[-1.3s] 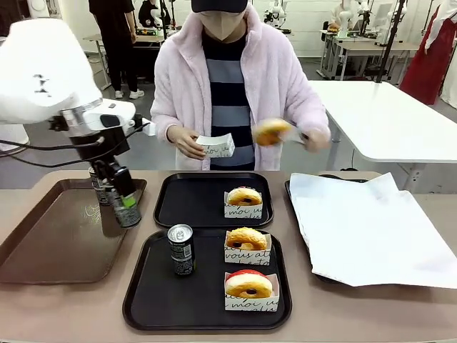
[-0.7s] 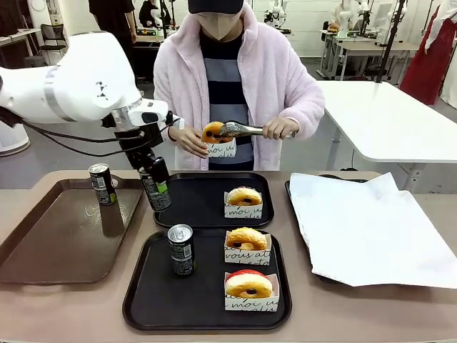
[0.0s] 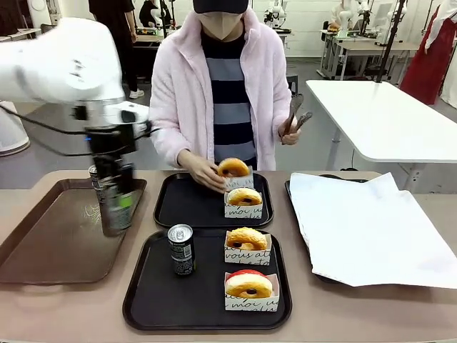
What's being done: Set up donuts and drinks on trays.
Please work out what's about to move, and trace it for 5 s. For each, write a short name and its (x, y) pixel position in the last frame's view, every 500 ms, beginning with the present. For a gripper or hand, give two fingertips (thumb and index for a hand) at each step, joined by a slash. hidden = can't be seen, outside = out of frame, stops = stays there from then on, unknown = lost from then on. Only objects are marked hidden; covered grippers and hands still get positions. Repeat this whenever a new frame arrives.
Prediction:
black soda can: (118, 204) (136, 197) (154, 190) (169, 184) (174, 187) (177, 190) (177, 191) (177, 193) (174, 194) stops
golden brown donut: (233, 170) (236, 173) (240, 176) (243, 179) stops
metal tongs: (295, 119) (286, 120) (277, 122) (270, 123) (271, 126) (273, 128) (275, 129) (276, 131) stops
hand on the left: (218, 169)/(226, 182) (208, 157)/(211, 167) (197, 145)/(196, 153) (189, 135)/(184, 143) (190, 137)/(187, 144) (194, 138)/(190, 144) (200, 137)/(195, 142) (205, 136)/(199, 140) stops
hand on the right: (289, 124)/(285, 135) (280, 126)/(276, 137) (270, 129)/(267, 140) (263, 131)/(260, 142) (265, 132)/(261, 142) (267, 133)/(263, 143) (269, 134)/(265, 144) stops
robot's left gripper: (125, 208)/(113, 200) (71, 231)/(62, 220) (139, 202)/(127, 193) (179, 186)/(167, 179) (185, 190)/(172, 183) (186, 194)/(170, 186) (189, 192)/(169, 182) (192, 190)/(167, 182) stops

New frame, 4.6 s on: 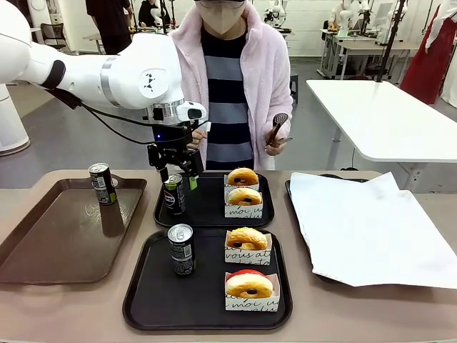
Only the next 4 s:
robot's left gripper: (193, 189)/(167, 182) (192, 188)/(166, 181) (141, 175)/(110, 172) (88, 193)/(54, 190) (93, 191)/(60, 189) (64, 165)/(50, 181) outside outside outside

